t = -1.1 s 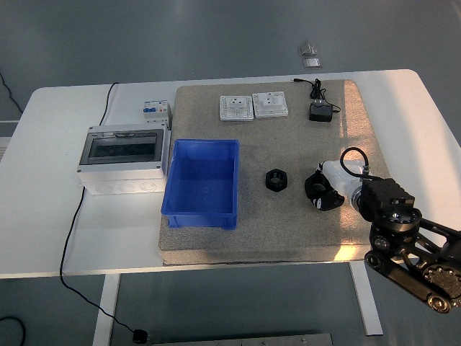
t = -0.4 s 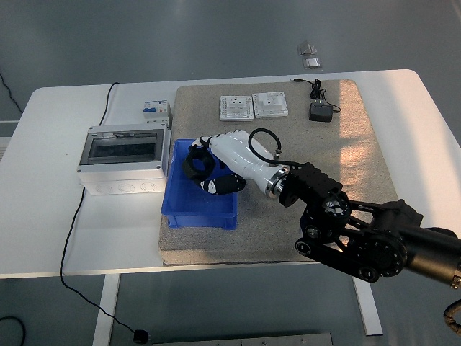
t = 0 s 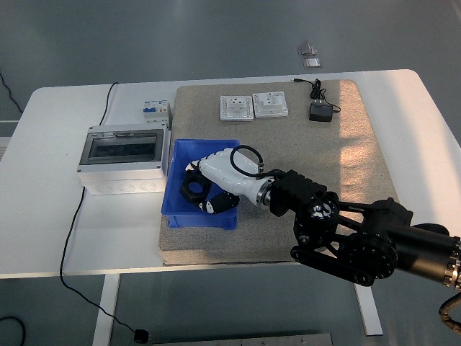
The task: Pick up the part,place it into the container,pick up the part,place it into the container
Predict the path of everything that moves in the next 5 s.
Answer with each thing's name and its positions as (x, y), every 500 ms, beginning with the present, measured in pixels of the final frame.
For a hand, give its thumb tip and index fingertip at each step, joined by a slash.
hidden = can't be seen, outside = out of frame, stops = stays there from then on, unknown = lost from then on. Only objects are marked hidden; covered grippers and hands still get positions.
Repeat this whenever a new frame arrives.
large black hex nut: (195, 188) (194, 190) (198, 182) (220, 176) (223, 169) stops
small black hex nut: hidden hidden hidden hidden (276, 180) (276, 180) (276, 180) (269, 158) (244, 152) (210, 169) (209, 180)
white and black robot hand: (201, 205)/(188, 171) (202, 205)/(189, 172) (207, 198)/(192, 164) (217, 191)/(204, 140) (258, 158)/(264, 107) (271, 185)/(274, 144) (274, 197)/(277, 166) (268, 173)/(269, 143) (245, 167)/(242, 137) (214, 184)/(204, 153) (214, 188)/(204, 152)

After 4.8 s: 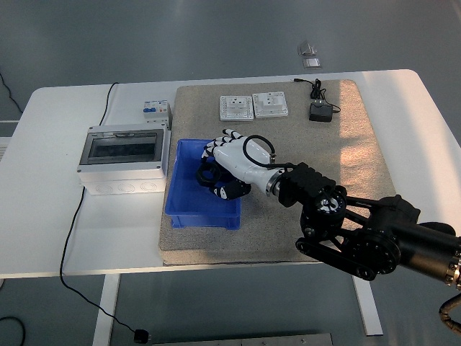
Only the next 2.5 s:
small black hex nut: (208, 174) (210, 189) (206, 190) stops
white and black robot hand: (212, 190)/(203, 159) (216, 185)/(205, 142) (228, 160)/(225, 112) (300, 125)/(318, 90) (347, 132)/(356, 117) (353, 143)/(357, 120)

